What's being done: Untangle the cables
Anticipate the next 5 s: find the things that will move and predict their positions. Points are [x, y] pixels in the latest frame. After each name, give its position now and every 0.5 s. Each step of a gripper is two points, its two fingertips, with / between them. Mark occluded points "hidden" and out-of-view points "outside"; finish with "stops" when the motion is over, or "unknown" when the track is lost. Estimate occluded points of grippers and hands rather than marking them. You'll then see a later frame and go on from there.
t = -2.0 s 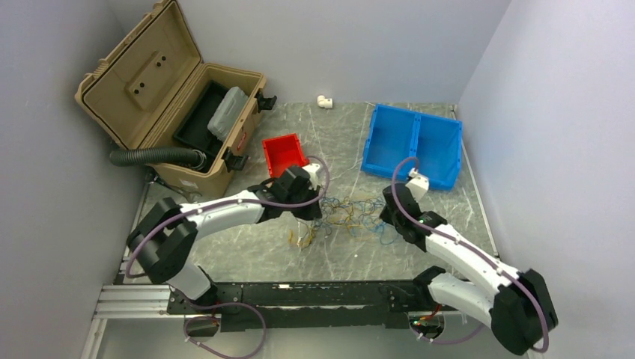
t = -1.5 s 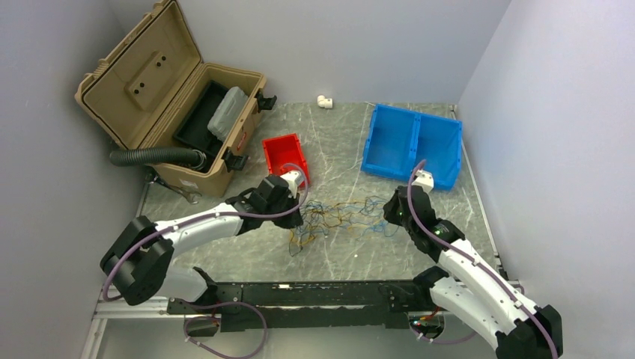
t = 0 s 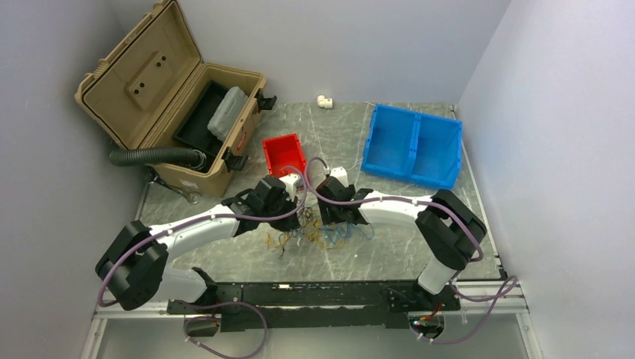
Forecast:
tangle of blue, yellow and black cables: [316, 230] [317, 223] [311, 218] [310, 217] [311, 216] [312, 216] [312, 216] [312, 216] [311, 216] stops
thin blue cable: [339, 231] [349, 225] [342, 218] [336, 216] [332, 214] [331, 214] [331, 214] [332, 213] [336, 209] [344, 204] [347, 201]
robot's left gripper: [298, 225]/[298, 225] [274, 218]/[274, 218] [249, 217]/[249, 217] [276, 219]/[276, 219] [281, 219]/[281, 219] [280, 220]/[280, 220] [279, 220]/[279, 220] [277, 220]/[277, 220] [275, 220]/[275, 220] [271, 222]/[271, 222] [242, 220]/[242, 220]
robot's right gripper: [328, 217]/[347, 212] [363, 213]/[378, 215] [386, 204]/[398, 210] [382, 196]/[394, 199] [366, 201]/[378, 203] [349, 217]/[362, 218] [347, 230]/[358, 230] [354, 228]/[354, 228] [382, 203]/[382, 203] [406, 192]/[407, 193] [428, 179]/[428, 179]

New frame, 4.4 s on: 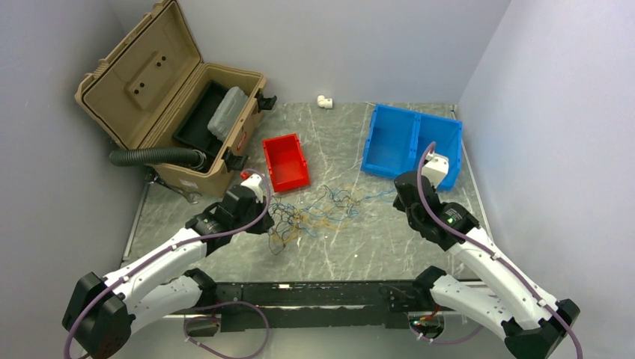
tangle of blue, yellow and black cables: [310, 214] [306, 215] [311, 216] [320, 212] [321, 208] [320, 209] [315, 212] [311, 216] stops
thin blue cable: [343, 204] [346, 201] [351, 200] [353, 192] [352, 181] [353, 181] [355, 195] [355, 221] [355, 232] stops
robot's left gripper: [272, 222]/[272, 222] [245, 219]/[245, 219] [248, 216]/[263, 216] [278, 200]/[300, 210] [317, 182]/[333, 199] [341, 175]/[351, 183] [326, 194]/[326, 194] [295, 208]/[299, 210] [294, 208]/[294, 208] [293, 210]/[294, 211] [294, 213]/[296, 214]
robot's right gripper: [404, 192]/[405, 192] [425, 180]/[426, 181] [419, 171]/[419, 171] [391, 145]/[391, 145] [386, 134]/[386, 134] [383, 133]/[384, 133] [425, 145]/[426, 145] [443, 152]/[444, 153] [376, 185]/[390, 185] [349, 219]/[373, 215] [334, 240]/[353, 231]

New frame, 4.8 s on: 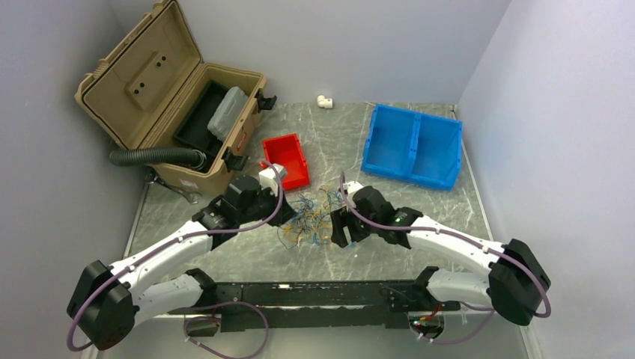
thin blue cable: [355, 232] [355, 232] [355, 232] [355, 232] [355, 232] [353, 227] [352, 205] [353, 175] [370, 147] [424, 105] [445, 129]
robot's left gripper: [294, 212]/[296, 213] [294, 213]/[296, 214] [293, 214]/[296, 215] [292, 217]/[295, 218] [293, 218]/[295, 219] [293, 220]/[295, 221] [302, 205]/[310, 212] [327, 184]/[335, 194] [350, 193]/[355, 195] [328, 234]/[329, 235] [308, 227]/[309, 227]
robot's right gripper: [333, 239]/[351, 229] [347, 232]/[364, 233] [356, 234]/[370, 244] [354, 236]/[365, 247] [347, 240]/[351, 243] [351, 235]/[352, 235] [366, 184]/[366, 184] [366, 155]/[367, 155] [379, 138]/[379, 138] [446, 102]/[447, 102] [452, 113]/[452, 113]

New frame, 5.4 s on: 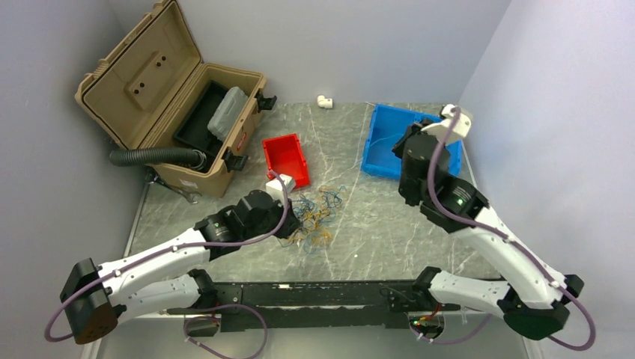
thin blue cable: [402, 147] [428, 154] [432, 157] [435, 161] [437, 164] stops
robot's left gripper: [299, 222]/[301, 223] [294, 220]/[296, 222] [290, 218]/[294, 220] [293, 218]/[297, 220] [295, 218]/[299, 221] [296, 217]/[300, 219] [296, 217]/[300, 219] [295, 216]/[300, 219] [290, 216]/[297, 220] [285, 216]/[297, 221] [279, 212]/[304, 223]
robot's right gripper: [412, 126]/[413, 127] [444, 124]/[445, 124] [481, 126]/[481, 126] [472, 127]/[472, 128] [453, 137]/[454, 138] [443, 133]/[444, 134] [417, 133]/[418, 134] [433, 146]/[436, 148] [424, 132]/[437, 143] [364, 166]/[381, 171] [350, 189]/[374, 195]

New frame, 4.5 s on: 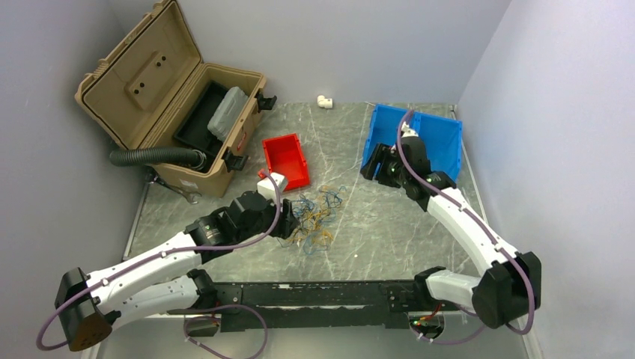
tangle of blue, yellow and black cables: [314, 218] [314, 218] [314, 218] [311, 222] [310, 223] [309, 217] [310, 212] [308, 210] [299, 207] [287, 207] [279, 214]
robot's left gripper: [283, 215]/[298, 222] [280, 212]/[305, 223] [281, 211]/[306, 220] [288, 204]/[311, 212] [290, 201]/[313, 209] [289, 194]/[310, 205] [290, 190]/[310, 203] [300, 188]/[318, 201] [305, 199]/[305, 199] [262, 191]/[262, 191] [249, 196]/[249, 196]
robot's right gripper: [362, 170]/[379, 175] [349, 192]/[373, 197] [339, 198]/[357, 202] [330, 205]/[343, 208] [331, 198]/[331, 198] [326, 177]/[327, 177] [329, 163]/[329, 163] [328, 164]/[328, 164] [351, 161]/[351, 161] [395, 187]/[395, 187] [404, 190]/[405, 190]

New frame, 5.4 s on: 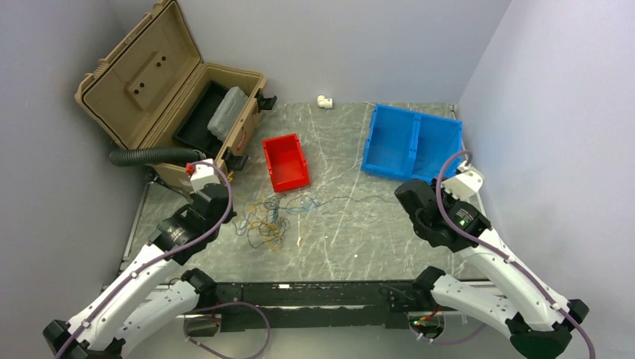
tangle of blue, yellow and black cables: [269, 218] [264, 221] [267, 219] [268, 218] [268, 218] [268, 218] [268, 218] [269, 216] [278, 213] [293, 214] [323, 211]
robot's left gripper: [224, 200]/[224, 200] [227, 199]/[227, 199] [252, 197]/[252, 197] [254, 198]/[254, 198] [253, 198]/[253, 198] [253, 200]/[253, 200] [252, 200]/[252, 200] [252, 200]/[252, 200] [251, 200]/[251, 200] [245, 203]/[245, 203] [240, 204]/[240, 204]
robot's right gripper: [434, 193]/[435, 194] [430, 195]/[430, 195] [368, 215]/[388, 215] [324, 209]/[343, 201] [313, 193]/[331, 188] [308, 194]/[326, 190] [303, 189]/[314, 188] [328, 178]/[328, 178] [384, 161]/[384, 162] [426, 153]/[427, 154] [454, 145]/[455, 145]

